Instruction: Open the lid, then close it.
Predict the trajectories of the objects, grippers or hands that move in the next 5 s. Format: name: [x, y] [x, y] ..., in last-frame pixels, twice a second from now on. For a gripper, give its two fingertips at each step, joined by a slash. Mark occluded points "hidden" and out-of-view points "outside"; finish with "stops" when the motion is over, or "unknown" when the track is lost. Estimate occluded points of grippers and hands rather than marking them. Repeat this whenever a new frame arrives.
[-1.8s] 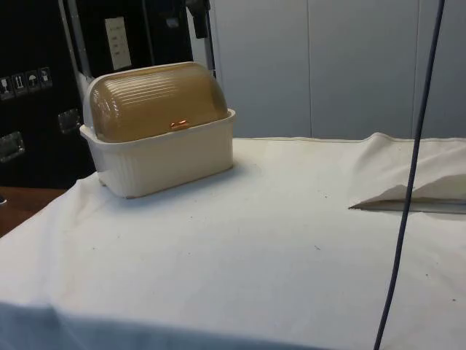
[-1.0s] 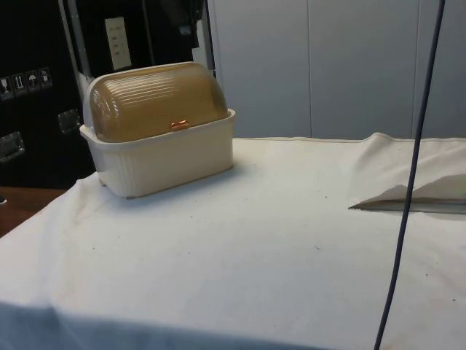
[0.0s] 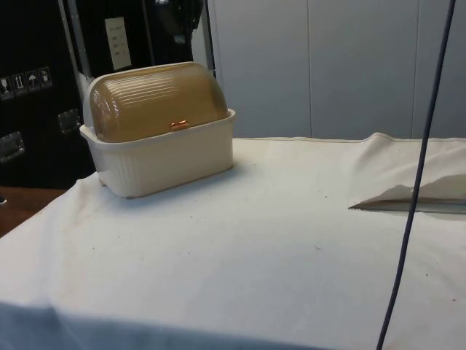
black robot gripper: [183, 57]/[186, 56] [179, 71]/[183, 70] [176, 87]/[181, 87] [173, 103]/[178, 103] [167, 114]/[172, 115] [168, 126]/[173, 127] [170, 137]/[175, 138] [171, 142]/[176, 143] [174, 144]/[179, 144] [177, 144]/[182, 144] [178, 144]/[184, 144]

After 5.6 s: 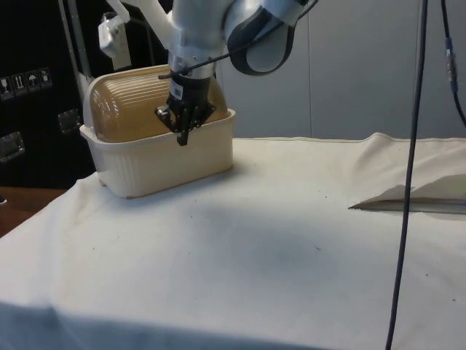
translucent ribbed lid: [159, 103] [159, 103] [158, 102] [157, 100] [156, 95] [155, 90] stops
black robot gripper: [180, 144]/[185, 144] [181, 136]/[186, 136] [184, 130]/[188, 131] [185, 124]/[190, 124] [181, 111]/[185, 111] [176, 98]/[180, 98] [170, 89]/[174, 89] [166, 80]/[170, 80] [163, 70]/[166, 70] [158, 61]/[161, 61] [153, 51]/[157, 51]

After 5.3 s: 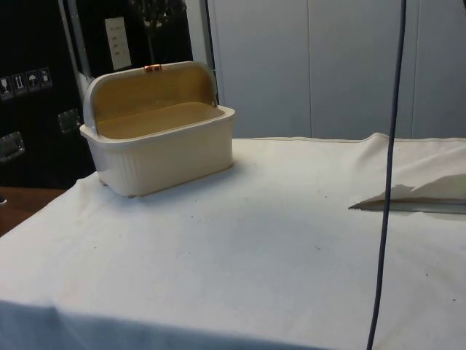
translucent ribbed lid: [152, 90] [152, 90] [152, 90] [152, 90] [152, 90] [152, 89] [152, 89] [152, 88] [153, 88] [154, 92] [157, 101]
black robot gripper: [150, 45]/[154, 45] [148, 50]/[151, 50] [147, 55]/[150, 55] [148, 61]/[151, 61] [149, 66]/[152, 66] [150, 70]/[153, 70] [150, 70]/[154, 70] [151, 72]/[155, 72] [153, 80]/[158, 80] [156, 89]/[160, 89] [160, 98]/[165, 98]

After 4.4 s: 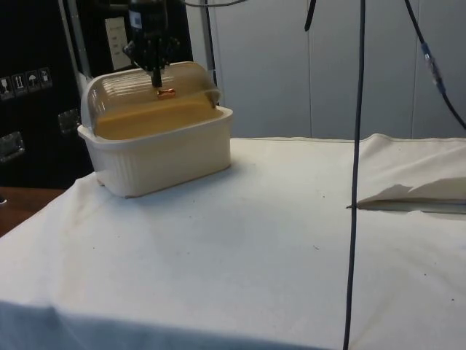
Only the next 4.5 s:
translucent ribbed lid: [154, 90] [156, 99] stops
black robot gripper: [155, 87]/[159, 87] [159, 96]/[164, 96] [166, 100]/[171, 100] [171, 102]/[176, 101] [173, 96]/[178, 96] [178, 97]/[183, 97] [180, 103]/[185, 103] [181, 110]/[186, 110] [185, 114]/[190, 113] [189, 112]/[194, 112]

